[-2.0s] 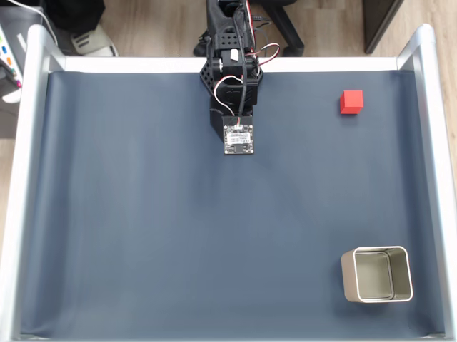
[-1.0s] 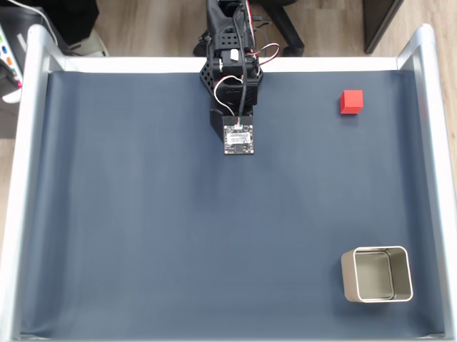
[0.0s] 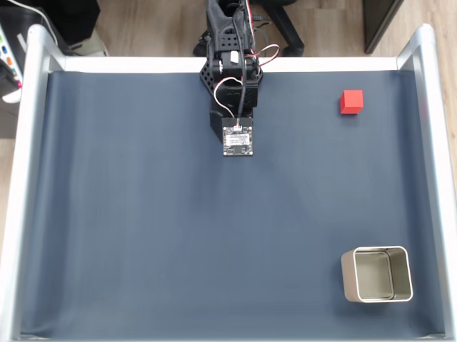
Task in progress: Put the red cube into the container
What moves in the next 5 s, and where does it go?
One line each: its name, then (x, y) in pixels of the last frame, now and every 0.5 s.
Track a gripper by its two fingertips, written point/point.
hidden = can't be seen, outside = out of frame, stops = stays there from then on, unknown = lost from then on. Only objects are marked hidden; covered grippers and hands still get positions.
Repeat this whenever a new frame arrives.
red cube: (351, 102) (351, 102) (351, 102) (351, 102) (351, 102) (351, 102) (351, 102) (351, 102) (351, 102) (351, 103) (357, 110)
gripper: (229, 149)/(229, 149) (243, 174)/(243, 174) (279, 172)/(279, 172) (328, 143)/(328, 143) (350, 106)/(350, 106) (339, 95)/(340, 84) (351, 102)/(351, 80) (350, 104)/(350, 83) (349, 107)/(349, 86) (351, 109)/(351, 95) (349, 114)/(351, 102)

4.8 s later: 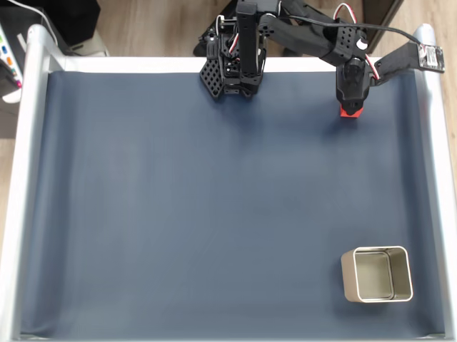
red cube: (351, 105) (366, 116) (380, 170) (390, 220) (385, 249) (379, 265) (380, 270) (383, 273) (377, 272) (370, 271) (370, 271)
gripper: (350, 112)/(351, 100) (359, 122)/(362, 110) (369, 163)/(378, 152) (373, 218)/(384, 209) (363, 253)/(376, 245) (363, 266)/(376, 259) (365, 274)/(379, 266) (371, 277)/(385, 269) (372, 277)/(392, 266) (374, 278)/(393, 268) (368, 278)/(368, 278)

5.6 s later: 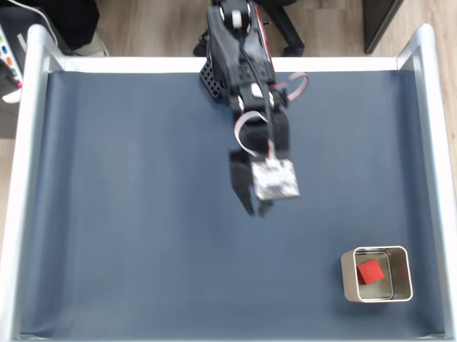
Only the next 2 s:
gripper: (261, 224)/(261, 224) (230, 174)/(230, 174) (227, 164)/(227, 164) (228, 151)/(228, 151) (227, 143)/(228, 143)

